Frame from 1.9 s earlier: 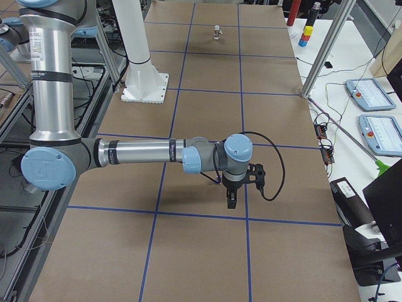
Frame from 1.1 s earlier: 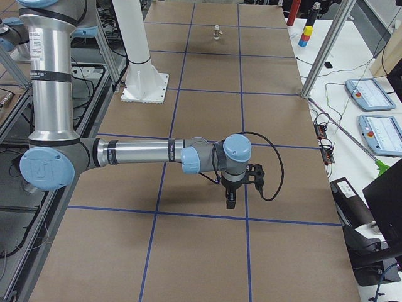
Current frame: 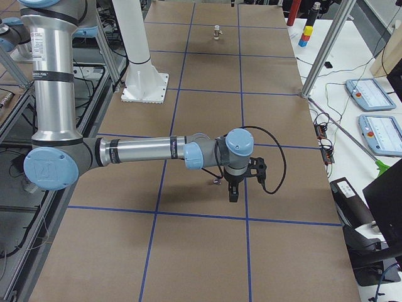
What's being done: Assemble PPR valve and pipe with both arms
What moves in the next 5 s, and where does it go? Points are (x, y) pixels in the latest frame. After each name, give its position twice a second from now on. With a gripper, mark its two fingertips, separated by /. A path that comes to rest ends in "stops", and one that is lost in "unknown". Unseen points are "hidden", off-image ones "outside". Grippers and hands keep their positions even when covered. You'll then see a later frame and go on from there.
robot's left gripper: (232, 2)/(232, 7) (226, 13)/(229, 19) (222, 19)/(225, 25) (218, 22)/(220, 28) (216, 25)/(218, 32) (216, 27)/(219, 33) stops

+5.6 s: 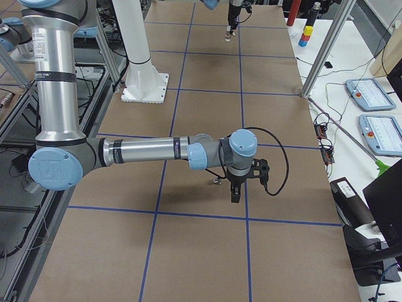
white PPR valve: (229, 34) (236, 51) (240, 64) (239, 72) (239, 80) (238, 84) (236, 86) stops
robot's left gripper: (229, 30)/(230, 34) (236, 43)/(238, 48) (241, 62)/(244, 67) (240, 73)/(243, 78) (240, 77)/(242, 82) (238, 80)/(240, 85) (237, 81)/(239, 85) (237, 81)/(239, 86) (236, 83)/(238, 87) (235, 83)/(238, 87) (234, 78)/(240, 88)

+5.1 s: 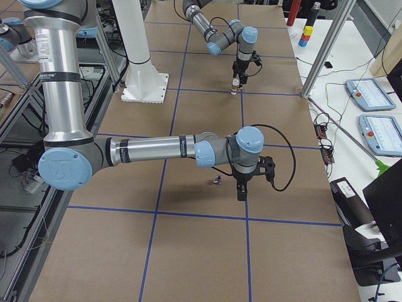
robot's left gripper: (235, 78)/(240, 87) (239, 69)/(245, 78) (242, 58)/(247, 67) stops
robot's right gripper: (239, 178)/(240, 198) (237, 176)/(238, 196) (232, 167)/(234, 185) (227, 165)/(230, 182) (223, 169)/(226, 186) (220, 170)/(224, 185) (217, 169)/(221, 184) (216, 173)/(220, 186) (217, 176)/(219, 185) stops

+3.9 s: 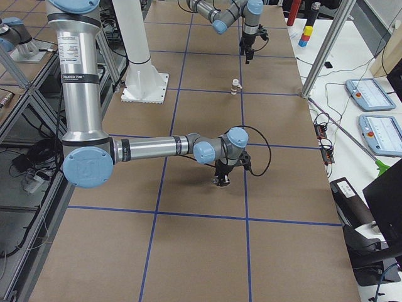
small metal pipe fitting: (217, 181) (219, 178) (220, 176) (224, 166) (233, 135) (241, 105) (241, 87) (240, 83) (238, 79) (237, 76) (236, 76)
robot's left gripper: (242, 56)/(246, 64) (242, 56)/(246, 64) (241, 56)/(246, 64) (241, 55)/(246, 63) (246, 41)/(247, 49) (244, 29)/(243, 37) stops
robot's right gripper: (217, 175)/(219, 185) (217, 176)/(219, 185) (218, 177)/(219, 183) (227, 167)/(229, 173) (248, 132)/(249, 137) (243, 103)/(242, 107) (244, 83)/(243, 87) (241, 72)/(240, 75) (238, 72)/(238, 75) stops

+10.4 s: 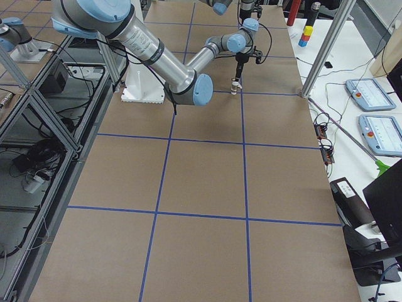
robot's left gripper: (243, 30)/(242, 38) (244, 27)/(243, 35) (247, 15)/(246, 22) (244, 0)/(243, 7) outside/(239, 1) stops
robot's right gripper: (238, 72)/(236, 81) (243, 68)/(242, 77) (247, 91)/(249, 101) (252, 133)/(257, 147) (249, 173)/(253, 191) (249, 182)/(252, 202) (245, 187)/(246, 207) (243, 184)/(243, 205) (238, 180)/(237, 201) (233, 184)/(231, 205) (233, 184)/(230, 205)

